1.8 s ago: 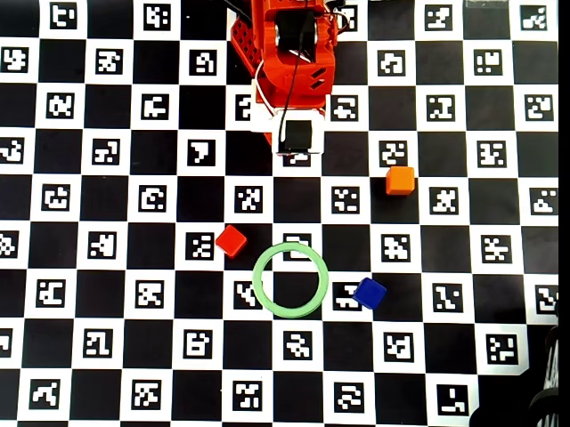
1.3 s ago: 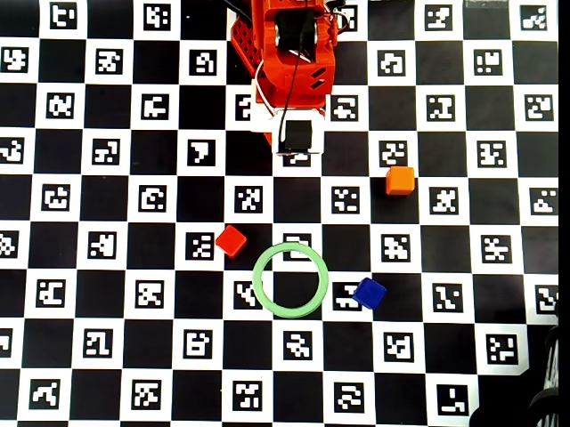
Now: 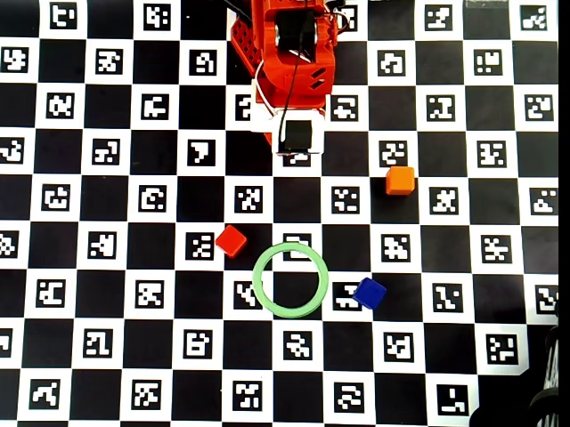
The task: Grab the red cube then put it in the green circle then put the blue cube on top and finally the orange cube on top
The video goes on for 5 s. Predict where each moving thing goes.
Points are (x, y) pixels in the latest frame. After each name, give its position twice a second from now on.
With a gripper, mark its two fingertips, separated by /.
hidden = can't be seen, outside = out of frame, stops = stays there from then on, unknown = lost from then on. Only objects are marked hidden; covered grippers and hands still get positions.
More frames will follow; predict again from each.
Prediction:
red robot gripper: (295, 120)/(295, 114) (295, 120)/(295, 114) (294, 120)/(295, 114) (299, 137)/(297, 122) (304, 159)/(300, 133) (270, 219)/(273, 179) (223, 250)/(241, 207) (197, 258)/(227, 215) (200, 263)/(230, 221) (202, 272)/(232, 227) (205, 273)/(235, 229)

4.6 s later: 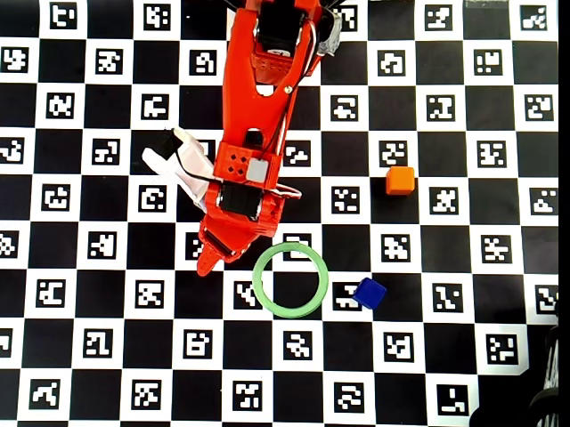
red robot gripper: (202, 274)/(232, 229) (206, 272)/(235, 229) (215, 262)/(236, 229) (222, 253)/(237, 229) (225, 250)/(240, 226) (245, 252)/(256, 228) (282, 267)/(287, 241) (320, 281)/(318, 254) (312, 286)/(311, 260) (304, 291)/(304, 265) (297, 295)/(298, 269)

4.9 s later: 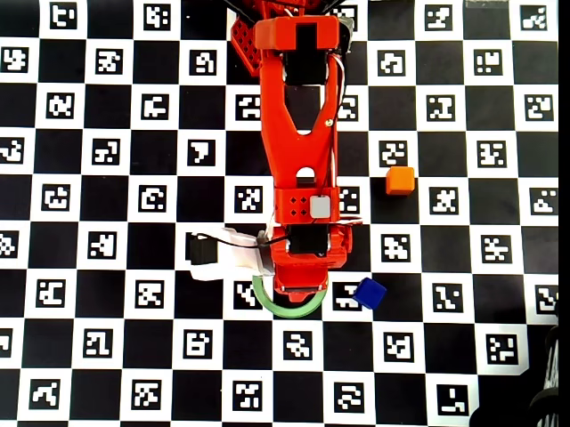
red robot gripper: (297, 295)/(298, 269) (294, 295)/(295, 269) (294, 296)/(295, 269) (290, 318)/(293, 265) (288, 313)/(292, 259) (287, 310)/(293, 255) (296, 313)/(307, 256) (326, 321)/(344, 267) (356, 323)/(374, 271) (363, 333)/(383, 281) (354, 333)/(379, 282)

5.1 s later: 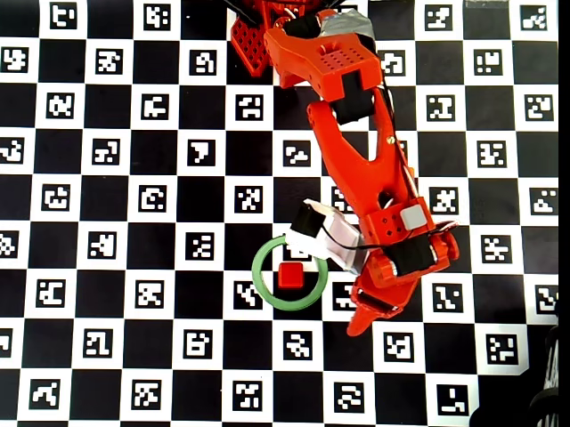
red robot gripper: (352, 334)/(378, 282) (351, 335)/(378, 283) (358, 319)/(376, 283) (362, 306)/(375, 282) (368, 294)/(378, 269) (366, 281)/(370, 254) (336, 280)/(336, 253) (305, 278)/(303, 252) (292, 291)/(290, 264) stops

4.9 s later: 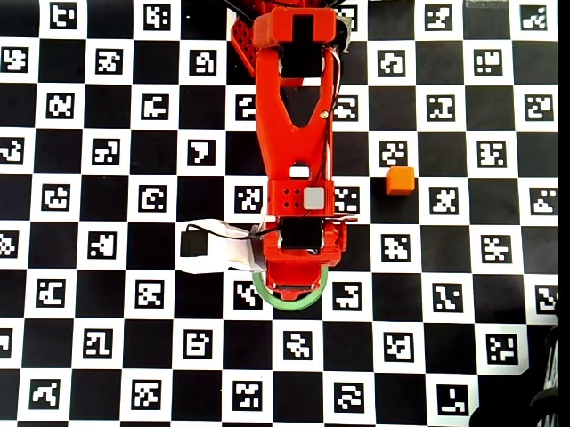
red robot gripper: (289, 290)/(290, 262) (288, 310)/(291, 261) (284, 314)/(290, 257) (291, 290)/(300, 236) (336, 257)/(342, 201) (416, 219)/(413, 164) (416, 212)/(418, 159) (417, 210)/(418, 157) (415, 213)/(415, 161) (409, 217)/(410, 165) (404, 218)/(405, 165)

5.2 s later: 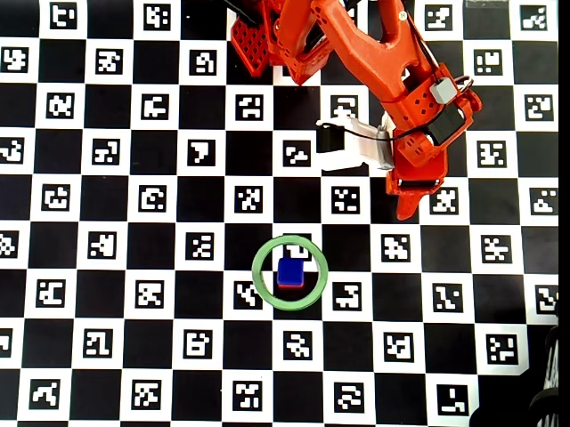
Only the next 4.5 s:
orange cube: (400, 181) (399, 180) (394, 178) (394, 180) (370, 210) (351, 231) hidden hidden hidden hidden
red robot gripper: (402, 218)/(403, 165) (403, 196)/(403, 166) (398, 193)/(399, 165) (401, 196)/(400, 167) (377, 225)/(375, 196) (342, 255)/(341, 226) (304, 278)/(305, 248) (302, 286)/(303, 257) (298, 287)/(299, 258) (294, 288)/(295, 259)

